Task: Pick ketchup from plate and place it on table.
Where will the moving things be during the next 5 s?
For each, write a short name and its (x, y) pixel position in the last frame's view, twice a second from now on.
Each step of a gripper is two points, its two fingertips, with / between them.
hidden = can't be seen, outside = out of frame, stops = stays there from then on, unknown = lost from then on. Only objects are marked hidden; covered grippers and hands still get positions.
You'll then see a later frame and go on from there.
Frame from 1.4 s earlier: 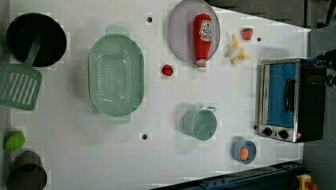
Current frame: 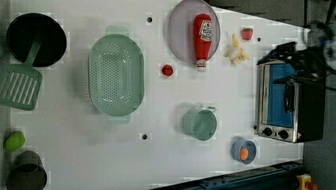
red plush ketchup bottle: (202, 40) (202, 40) (202, 40) (203, 40) (203, 39) (205, 39) (233, 44) (269, 56) (262, 82) (236, 102) (220, 107)
black robot gripper: (257, 64)/(273, 82) (222, 54)/(239, 65) (205, 43)/(220, 50) (202, 42)/(216, 47) (200, 41)/(212, 44) (200, 38)/(210, 41) (228, 41)/(239, 44) (264, 53)/(275, 56) (257, 79)/(268, 82) (232, 98)/(242, 100) (218, 102)/(228, 106)

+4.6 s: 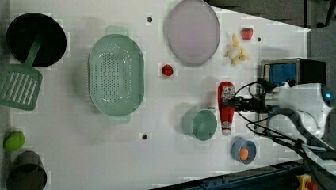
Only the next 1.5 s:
red plush ketchup bottle: (226, 107) (218, 107) stops
black robot gripper: (223, 102)/(233, 104) (217, 101)/(228, 107) (251, 93)/(267, 103) (326, 80)/(334, 98)

